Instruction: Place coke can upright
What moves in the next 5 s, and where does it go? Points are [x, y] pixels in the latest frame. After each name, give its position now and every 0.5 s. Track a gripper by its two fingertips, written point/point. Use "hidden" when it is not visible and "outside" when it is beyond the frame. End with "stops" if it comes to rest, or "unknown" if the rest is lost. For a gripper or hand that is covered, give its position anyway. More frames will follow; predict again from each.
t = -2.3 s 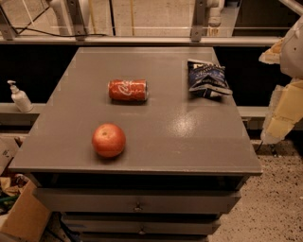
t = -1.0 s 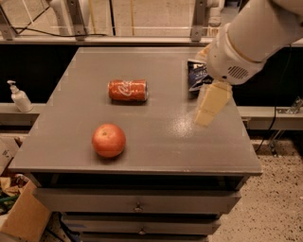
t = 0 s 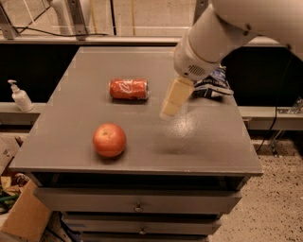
red coke can: [129, 89] [128, 89] [128, 89] [128, 89] [128, 90] [128, 90] [128, 90] [129, 88] [130, 85] [129, 81] [127, 77]
robot gripper: [166, 117]/[172, 53] [149, 113]/[156, 55] [138, 110]/[146, 57] [131, 108]/[139, 59] [125, 109]/[133, 62] [121, 111]/[129, 66] [121, 111]/[128, 67] [122, 104]/[127, 74] [123, 97]/[126, 79] [121, 94]/[125, 76] [117, 86]/[122, 71]

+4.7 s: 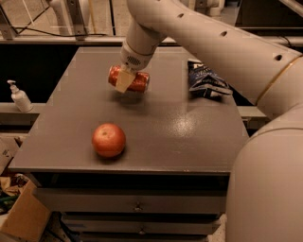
red coke can: [129, 79] [127, 76] [128, 73] [127, 73] [126, 75] [125, 76] [127, 74] [131, 76] [133, 78] [135, 81] [135, 82]
robot gripper: [120, 91]/[124, 74] [117, 85]/[121, 70] [116, 79]/[120, 67] [115, 79]/[120, 66] [113, 79]/[119, 66] [111, 78]/[118, 66] [114, 74]/[121, 63] [118, 76]/[126, 65] [120, 79]/[129, 67] [122, 83]/[131, 70] [123, 84]/[132, 71]

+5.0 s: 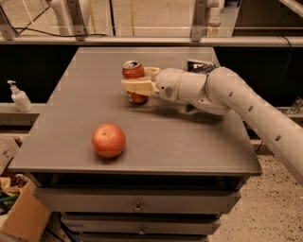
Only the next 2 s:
robot gripper: [123, 84]/[132, 71] [123, 86]/[134, 71] [123, 92]/[141, 69] [133, 93]/[157, 64] [143, 95]/[173, 59]

